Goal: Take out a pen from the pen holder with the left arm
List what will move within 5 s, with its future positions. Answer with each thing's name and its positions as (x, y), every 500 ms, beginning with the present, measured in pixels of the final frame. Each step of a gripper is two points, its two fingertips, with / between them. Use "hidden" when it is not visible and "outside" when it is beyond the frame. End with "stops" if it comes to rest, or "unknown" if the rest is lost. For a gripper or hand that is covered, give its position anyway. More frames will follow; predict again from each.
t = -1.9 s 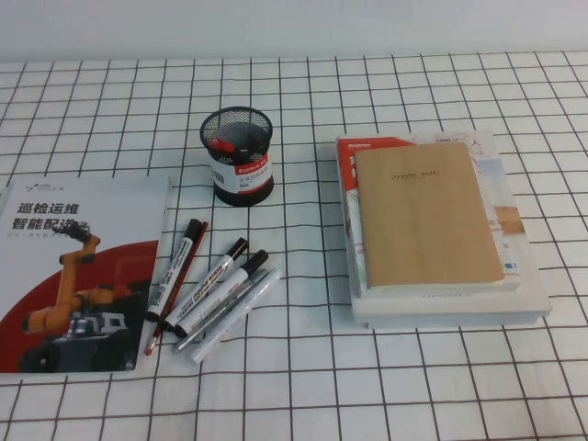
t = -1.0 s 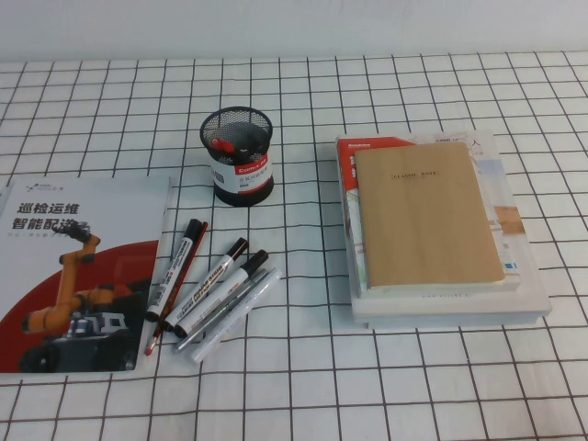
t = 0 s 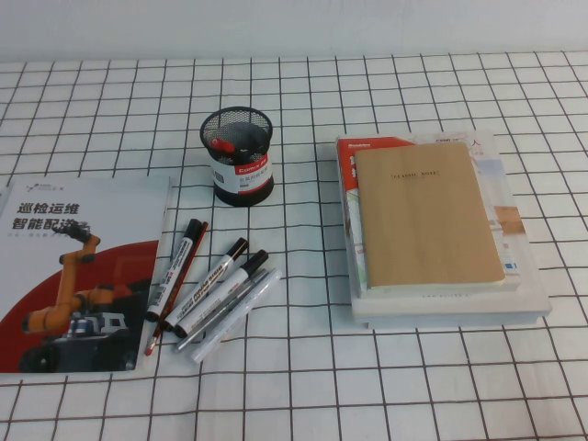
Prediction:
black robot gripper: outside outside outside outside (103, 199)/(113, 219) (176, 181)/(181, 189) (187, 166)/(200, 176) (183, 151)/(206, 169) (189, 161)/(211, 177) (174, 161)/(191, 184) (161, 153)/(187, 176)

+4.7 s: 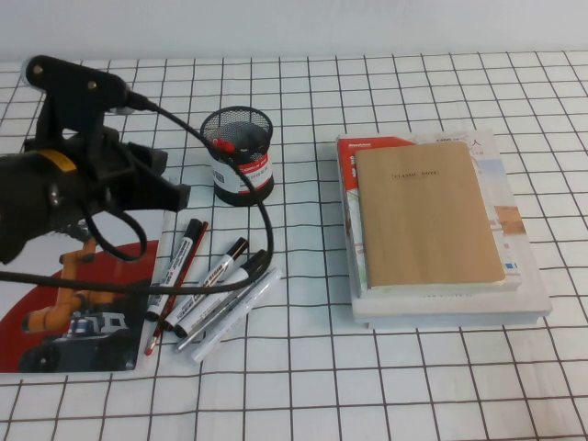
black robot gripper: (162, 154)/(176, 184) (161, 151)/(194, 171) (162, 148)/(211, 159) (172, 143)/(221, 150) (180, 139)/(225, 144) (185, 143)/(226, 150) (189, 142)/(226, 150) (197, 138)/(228, 145) (206, 136)/(231, 143) (211, 137)/(229, 142) (216, 139)/(227, 142)

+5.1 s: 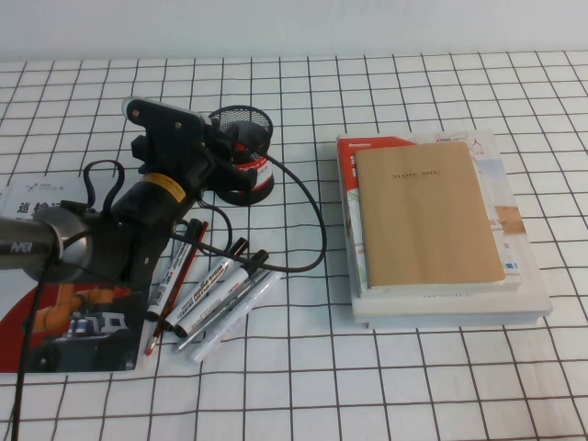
red pen: (234, 163) (233, 149) (231, 141) hidden (141, 183) (218, 232) (248, 260) (260, 280) (272, 289) (277, 293) (279, 295)
black robot gripper: (217, 139)/(227, 141) (212, 120)/(222, 122) (180, 91)/(191, 94) (123, 81)/(135, 82) (127, 143)/(142, 142) (218, 188)/(232, 191) (254, 215)/(270, 221) (274, 237)/(289, 245) (277, 229)/(302, 245) (222, 235)/(249, 252) (140, 254)/(162, 267)

